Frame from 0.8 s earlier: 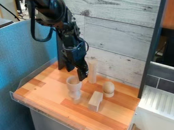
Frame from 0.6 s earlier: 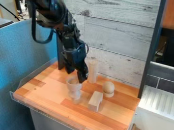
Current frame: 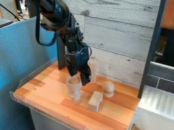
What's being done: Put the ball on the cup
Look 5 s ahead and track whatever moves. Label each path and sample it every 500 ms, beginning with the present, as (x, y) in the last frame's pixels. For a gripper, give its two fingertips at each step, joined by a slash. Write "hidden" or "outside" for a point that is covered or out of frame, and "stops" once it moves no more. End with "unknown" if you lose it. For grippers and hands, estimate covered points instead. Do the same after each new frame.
wooden ball: (108, 87) (108, 87) (108, 87) (108, 87) (108, 88) (106, 83) (97, 76) (82, 70) (67, 64) (69, 70) (72, 72)
black robot gripper: (72, 76)/(84, 85) (83, 75)/(95, 84) (92, 77)/(104, 86) (101, 79)/(113, 88) (100, 85)/(112, 95) (98, 85)/(109, 93) (90, 79)/(101, 86) (74, 73)/(85, 80) (58, 67)/(70, 74) (60, 73)/(71, 81) (62, 75)/(74, 83)

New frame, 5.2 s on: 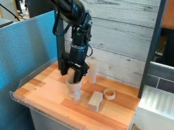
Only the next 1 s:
wooden ball: (73, 72) (73, 76) (73, 80)
black robot gripper: (63, 75)/(75, 83) (63, 78)/(75, 86) (61, 79)/(74, 89)

